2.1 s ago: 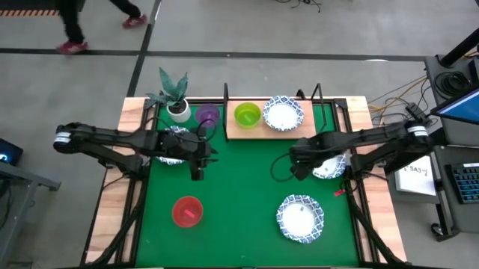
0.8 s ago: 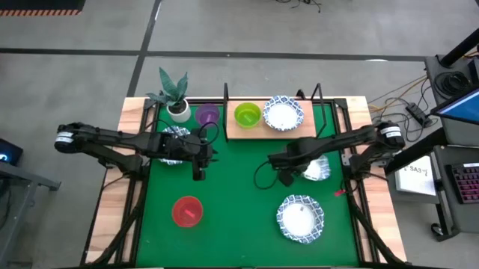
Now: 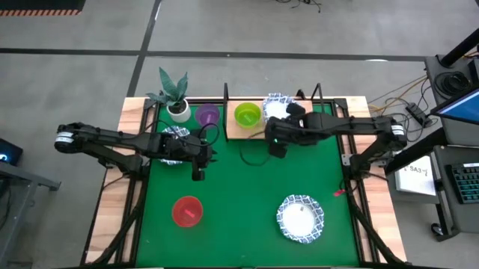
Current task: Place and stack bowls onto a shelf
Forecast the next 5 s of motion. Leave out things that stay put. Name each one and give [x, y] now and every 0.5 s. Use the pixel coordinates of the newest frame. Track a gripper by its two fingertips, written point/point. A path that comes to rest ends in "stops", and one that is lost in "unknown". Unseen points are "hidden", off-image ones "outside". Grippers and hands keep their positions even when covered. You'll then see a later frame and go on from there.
blue patterned paper bowl: [174, 145] [174, 145] [174, 145] [174, 145] [174, 145] [174, 145] [174, 145] [174, 145] [174, 145] [184, 151] [205, 155]
robot's left gripper: [217, 154]/[217, 160] [214, 155]/[214, 160] [214, 155]/[214, 160] [211, 156]/[211, 161] [194, 156]/[196, 161] [183, 154]/[186, 158] [183, 156]/[187, 160] [184, 155]/[189, 161] [186, 157]/[187, 158] [180, 161]/[180, 161] [199, 164]/[199, 164]
robot's right gripper: [276, 128]/[277, 128] [277, 117]/[277, 117] [274, 123]/[277, 118] [271, 137]/[274, 131] [269, 155]/[270, 149] [273, 155]/[275, 148] [274, 155]/[275, 149] [273, 155]/[275, 149] [274, 156]/[275, 150] [275, 157]/[276, 151] [279, 167]/[280, 161]

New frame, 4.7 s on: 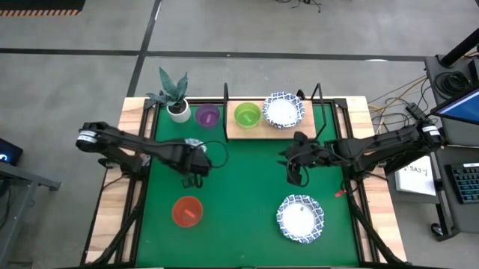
blue patterned paper bowl: [188, 153] [216, 157] [261, 144] [271, 124] [281, 104] [281, 106] stops
robot's left gripper: [187, 164]/[187, 164] [206, 169]/[206, 169] [245, 157]/[245, 157] [262, 128]/[262, 128] [269, 117]/[269, 117] [269, 114]/[269, 114] [269, 111]/[269, 117] [256, 122]/[256, 129] [233, 147]/[233, 152] [216, 141]/[217, 146] [217, 144]/[218, 148]
robot's right gripper: [277, 161]/[278, 155] [283, 170]/[283, 164] [294, 171]/[293, 164] [305, 177]/[303, 171] [305, 177]/[303, 171] [305, 178]/[303, 171] [305, 177]/[303, 170] [293, 149]/[294, 147] [279, 136]/[279, 136] [269, 120]/[269, 120] [269, 119]/[269, 119]

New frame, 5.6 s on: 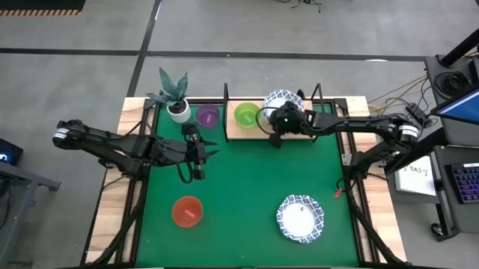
purple plastic bowl: [207, 116] [207, 116] [207, 116] [207, 116] [207, 116] [207, 116] [207, 116] [206, 116] [201, 123] [205, 134] [218, 137]
robot's left gripper: [218, 144]/[219, 149] [221, 150]/[222, 154] [218, 155]/[219, 159] [212, 145]/[212, 149] [207, 133]/[207, 137] [204, 123]/[205, 127] [206, 124]/[207, 132] [206, 128]/[206, 133] [203, 136]/[203, 136] [209, 149]/[209, 149] [217, 154]/[217, 154]
robot's right gripper: [269, 122]/[269, 122] [268, 122]/[268, 122] [270, 150]/[270, 150] [270, 154]/[270, 154] [271, 155]/[271, 155] [271, 155]/[271, 155] [271, 156]/[271, 156] stops

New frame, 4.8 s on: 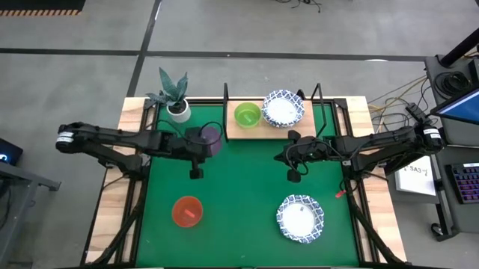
purple plastic bowl: [209, 141] [231, 132] [248, 123] [247, 116] [245, 110] [243, 112] [247, 114] stops
robot's left gripper: [212, 155]/[212, 155] [234, 149]/[234, 149] [248, 138]/[248, 138] [247, 129]/[247, 129] [247, 123]/[247, 123] [248, 115]/[248, 120] [246, 117]/[247, 122] [241, 130]/[242, 135] [228, 157]/[228, 163] [213, 139]/[215, 144] [212, 133]/[214, 139]
robot's right gripper: [273, 159]/[273, 158] [279, 159]/[279, 159] [288, 164]/[288, 164] [289, 163]/[289, 163] [289, 163]/[289, 163] [289, 163]/[289, 163] [289, 163]/[289, 163] [287, 163]/[287, 163] [285, 161]/[285, 161] [277, 163]/[277, 163] [277, 171]/[277, 165]

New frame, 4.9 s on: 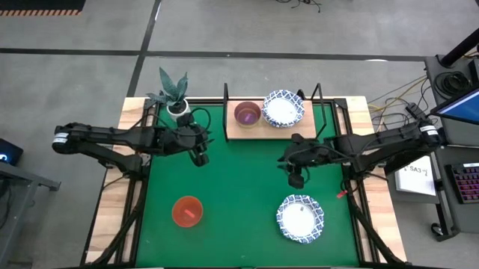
blue patterned paper bowl: [300, 218] [300, 218] [300, 218] [300, 220] [275, 196] [269, 142] [276, 109] [279, 106] [280, 109] stops
robot's left gripper: [211, 133]/[214, 138] [211, 136]/[213, 142] [211, 137]/[213, 142] [212, 137]/[214, 142] [214, 135]/[216, 140] [210, 137]/[211, 142] [209, 137]/[211, 142] [209, 137]/[211, 142] [209, 137]/[211, 142] [209, 138]/[210, 144] [211, 150]/[212, 156]
robot's right gripper: [277, 166]/[277, 162] [286, 195]/[286, 188] [294, 203]/[294, 196] [295, 204]/[295, 200] [281, 191]/[281, 191] [273, 125]/[273, 125] [297, 91]/[297, 91] [290, 96]/[291, 95] [291, 93]/[296, 91] [275, 106]/[278, 102] [271, 149]/[271, 145]

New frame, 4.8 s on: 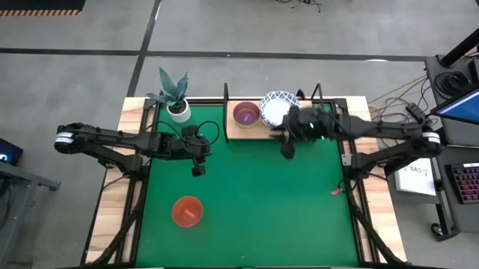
red plastic bowl: [187, 211] [187, 211] [187, 211] [187, 211] [187, 211] [187, 212] [187, 213] [191, 214] [213, 199] [236, 134] [246, 102]
robot's left gripper: [211, 147]/[212, 153] [211, 160]/[212, 165] [210, 161]/[211, 166] [208, 162]/[210, 166] [208, 162]/[211, 169] [201, 181]/[204, 189] [191, 196]/[193, 204] [191, 201]/[191, 202] [215, 190]/[215, 190] [236, 120]/[236, 120] [239, 90]/[239, 90]
robot's right gripper: [269, 133]/[270, 129] [274, 158]/[274, 155] [274, 167]/[274, 163] [285, 164]/[285, 161] [291, 163]/[290, 161] stops

